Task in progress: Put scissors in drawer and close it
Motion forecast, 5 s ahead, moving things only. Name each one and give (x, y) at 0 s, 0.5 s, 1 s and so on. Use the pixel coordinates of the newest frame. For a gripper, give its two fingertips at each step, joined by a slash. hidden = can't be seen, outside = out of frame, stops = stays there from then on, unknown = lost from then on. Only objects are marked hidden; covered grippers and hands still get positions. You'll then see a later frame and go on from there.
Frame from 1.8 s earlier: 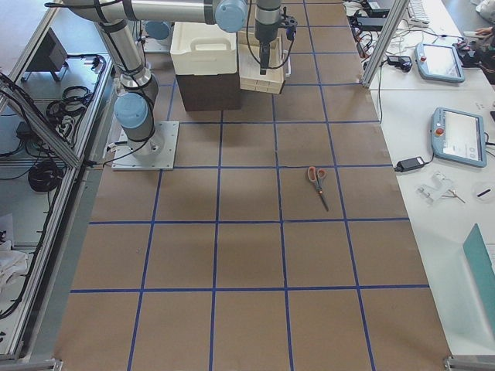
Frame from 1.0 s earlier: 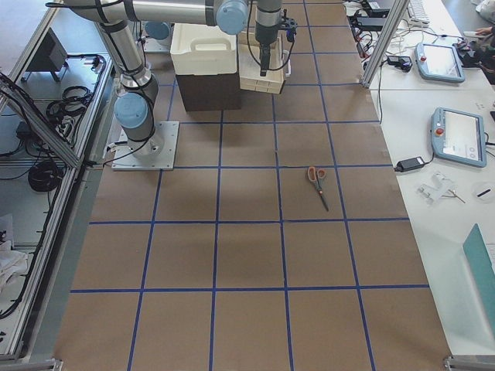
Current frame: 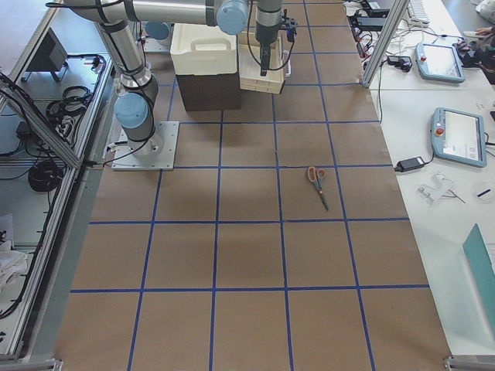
left gripper: (264, 76)/(264, 59) (271, 89)/(266, 73) (280, 102)/(269, 88) (295, 119)/(277, 108) (309, 135)/(284, 128) (315, 148)/(290, 147) (321, 162)/(297, 165) (326, 172)/(302, 178) (329, 178)/(305, 183) (331, 183)/(308, 189) (327, 187)/(313, 190)

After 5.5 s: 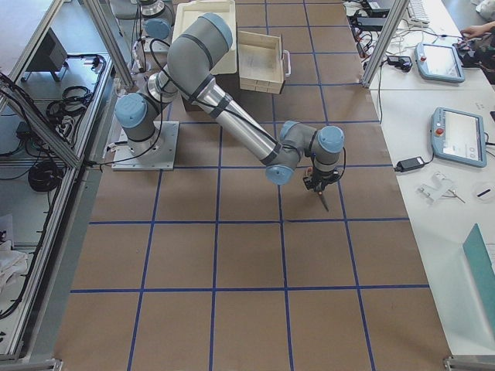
orange-handled scissors: (319, 184) (316, 168) (313, 152) (304, 123) (291, 82) (279, 56) (270, 53) (264, 52) (263, 56) (265, 62) (265, 62)
left gripper: (322, 190)/(317, 191) (319, 173)/(314, 174) (316, 157)/(311, 158) (307, 127)/(303, 127) (294, 85)/(289, 85) (282, 58)/(277, 58) (273, 56)/(268, 56) (267, 56)/(262, 56) (269, 54)/(259, 54) (278, 48)/(256, 46) (287, 54)/(269, 46)

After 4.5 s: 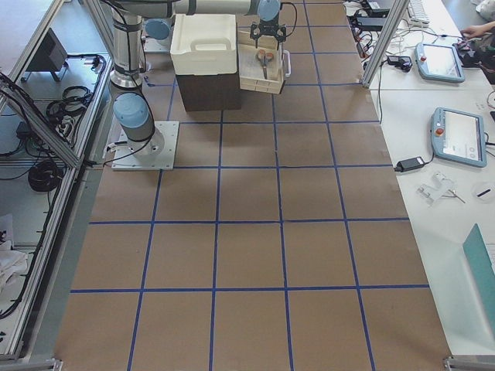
left gripper: (278, 48)/(256, 46) (287, 54)/(269, 46) (290, 61)/(277, 48) (282, 69)/(274, 53) (276, 73)/(273, 56) (274, 77)/(273, 61) (274, 83)/(273, 66) stops
right gripper: outside outside outside outside (302, 46)/(299, 32) (302, 53)/(300, 40) (304, 65)/(301, 51) (302, 73)/(300, 58) (299, 78)/(297, 62) (296, 80)/(295, 65) (294, 81)/(292, 65)

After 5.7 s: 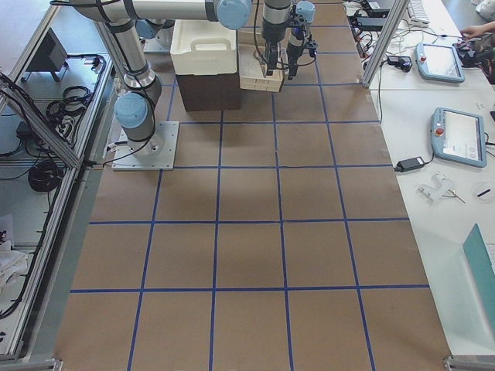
orange-handled scissors: (263, 60) (258, 59) (254, 58) (249, 57) hidden hidden hidden hidden hidden hidden hidden
wooden drawer with white handle: (260, 61) (255, 60) (251, 60) (247, 59) (235, 59) (226, 59) (224, 59) (221, 59) stops
left gripper: (269, 75)/(269, 58) (268, 72)/(268, 55) (267, 69)/(266, 52) (265, 66)/(265, 49) (263, 66)/(263, 49) (262, 66)/(261, 49) stops
right gripper: (290, 80)/(289, 64) (285, 75)/(285, 60) (281, 70)/(280, 56) (276, 65)/(275, 52) (266, 63)/(265, 49) (259, 59)/(259, 46) (260, 55)/(260, 42) (260, 51)/(260, 38) (261, 48)/(261, 36) outside outside

